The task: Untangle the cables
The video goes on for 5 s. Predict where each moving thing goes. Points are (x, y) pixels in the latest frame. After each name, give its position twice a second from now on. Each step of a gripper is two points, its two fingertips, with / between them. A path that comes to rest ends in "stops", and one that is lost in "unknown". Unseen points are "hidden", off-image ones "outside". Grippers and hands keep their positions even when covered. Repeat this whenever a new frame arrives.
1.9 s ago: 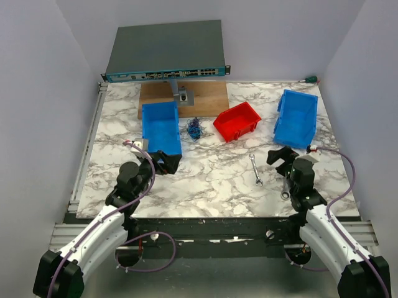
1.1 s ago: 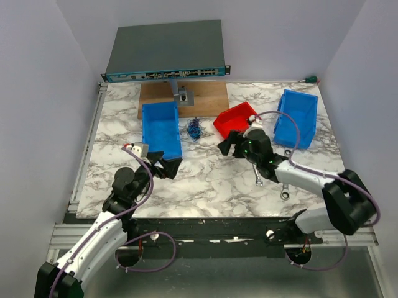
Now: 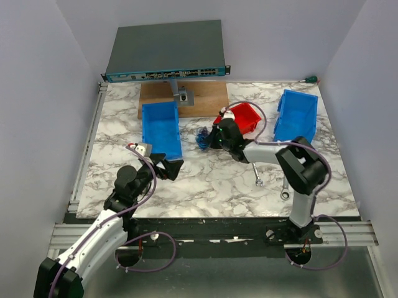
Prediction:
tangled blue, black and purple cables: (203, 138) (210, 150) (217, 161) (223, 171) (221, 171) (218, 170) (215, 165) (211, 161) (205, 161) (205, 167) (208, 171)
robot's left gripper: (166, 154)/(183, 160) (182, 158)/(196, 166) (202, 153)/(216, 160) (210, 157)/(224, 162) (220, 164)/(221, 164) (216, 163)/(216, 163) (215, 163)/(215, 164) (202, 157)/(202, 157) (180, 149)/(181, 149) (202, 154)/(203, 155) (204, 155)/(204, 155)
robot's right gripper: (206, 140)/(206, 140) (222, 166)/(222, 166) (225, 169)/(225, 169) (227, 170)/(227, 170) (225, 169)/(229, 168) (229, 166)/(232, 166) (221, 174)/(227, 172) (232, 161)/(232, 161) (259, 157)/(259, 157) (230, 165)/(245, 162) (212, 174)/(223, 168)

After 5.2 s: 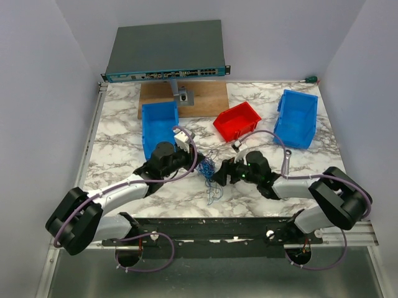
tangled blue, black and purple cables: (208, 171) (213, 164) (218, 160) (224, 160) (216, 165) (212, 165) (211, 165) (210, 165) (219, 163) (220, 162) (222, 161)
robot's left gripper: (204, 156)/(205, 156) (203, 155)/(203, 155) (181, 149)/(181, 149) (158, 148)/(158, 148) (187, 151)/(187, 151) (193, 152)/(193, 153) (193, 152)/(193, 152) (193, 152)/(194, 153) (186, 149)/(202, 158) (193, 151)/(208, 159) (209, 158)/(210, 158)
robot's right gripper: (211, 177)/(221, 171) (212, 172)/(212, 172) (252, 156)/(252, 156) (282, 161)/(282, 161) (246, 159)/(264, 162) (209, 170)/(219, 163) (208, 167)/(215, 163) (205, 162)/(205, 162) (220, 158)/(220, 158) (223, 156)/(223, 156) (222, 155)/(222, 155)

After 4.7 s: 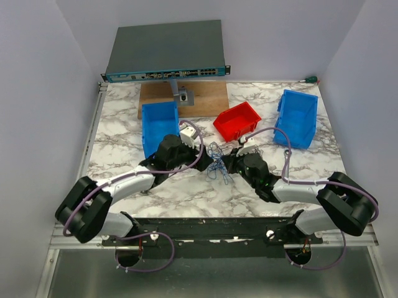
tangled blue, black and purple cables: (221, 162) (222, 160) (231, 160) (246, 161) (234, 167) (223, 172) (225, 171) (233, 169) (241, 168) stops
robot's left gripper: (200, 152)/(213, 159) (204, 159)/(204, 159) (166, 149)/(166, 149) (147, 148)/(147, 148) (149, 138)/(149, 138) (165, 132)/(166, 132) (168, 130)/(168, 130) (136, 118)/(137, 118) (134, 125)/(135, 125) (145, 120)/(145, 120) (150, 118)/(150, 118)
robot's right gripper: (222, 156)/(222, 156) (229, 153)/(229, 153) (268, 150)/(268, 150) (288, 153)/(288, 153) (255, 156)/(272, 161) (208, 169)/(222, 158) (192, 171)/(203, 158) (221, 152)/(221, 152) (244, 148)/(244, 148) stops

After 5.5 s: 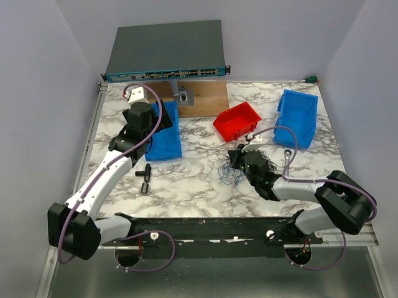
tangled blue, black and purple cables: (241, 168) (232, 172) (225, 175) (225, 174) (224, 171) (224, 162) (219, 171) (217, 174) (209, 175) (206, 176) (206, 178)
robot's left gripper: (146, 121)/(168, 114) (180, 145)/(199, 151) (200, 158)/(215, 167) (201, 159)/(215, 169) (197, 156)/(212, 165) (194, 153)/(209, 164) (194, 152)/(208, 164) (201, 155)/(213, 168) (208, 161)/(208, 162) (206, 162)/(206, 163) (208, 165)/(208, 165)
robot's right gripper: (229, 151)/(230, 151) (209, 153)/(225, 147) (231, 169)/(248, 169) (233, 174)/(246, 175) (235, 165)/(235, 165) (223, 151)/(223, 151) (216, 159)/(216, 159) (209, 168)/(209, 168) (211, 170)/(222, 163) (227, 169)/(242, 165) (217, 171)/(231, 163)

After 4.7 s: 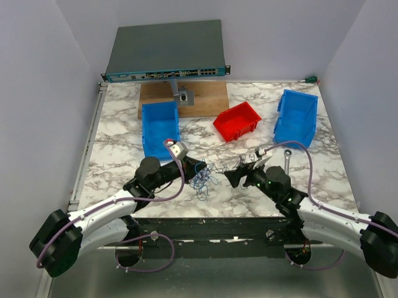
tangled blue, black and purple cables: (206, 177) (206, 179) (205, 182) (210, 178) (223, 169) (227, 168) (227, 168) (227, 170) (225, 170) (218, 168) (218, 166)
robot's left gripper: (206, 164)/(207, 164) (209, 166)/(209, 166) (209, 166)/(209, 166) (205, 162)/(205, 163) (203, 160)/(210, 169) (200, 155)/(212, 171) (204, 156)/(217, 170) (208, 157)/(221, 168) (214, 162)/(224, 167) (213, 168)/(213, 168) (198, 160)/(198, 160)
robot's right gripper: (225, 171)/(240, 165) (212, 174)/(223, 164) (209, 177)/(216, 167) (220, 166)/(220, 166) (232, 149)/(232, 149) (224, 140)/(224, 140) (219, 143)/(233, 140) (248, 160)/(260, 163) (252, 160)/(252, 160) (276, 135)/(276, 135) (313, 138)/(313, 138)

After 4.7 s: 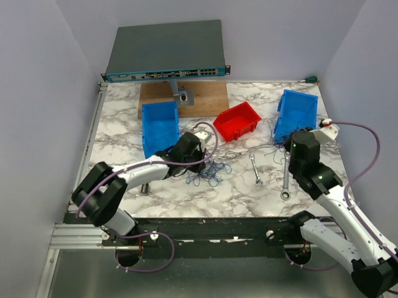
tangled blue, black and purple cables: (216, 168) (219, 165) (222, 162) (223, 161) (219, 165) (214, 168) (210, 170) (210, 170) (211, 170) (209, 169) (203, 165)
robot's left gripper: (205, 166)/(205, 166) (194, 158)/(194, 158) (193, 158)/(207, 165) (205, 159)/(215, 174) (208, 159)/(217, 172) (214, 166)/(214, 167) (210, 164)/(211, 164) (211, 166)/(212, 166) (213, 168)/(213, 168) (210, 166)/(210, 166) (170, 148)/(170, 148)
robot's right gripper: (295, 133)/(295, 133) (321, 141)/(321, 141) (278, 130)/(278, 130) (239, 145)/(239, 145) (226, 161)/(226, 160) (218, 162)/(218, 162) (219, 168)/(226, 161) (220, 174)/(226, 166) (218, 176)/(223, 169) (226, 164)/(226, 164) (283, 157)/(283, 157)

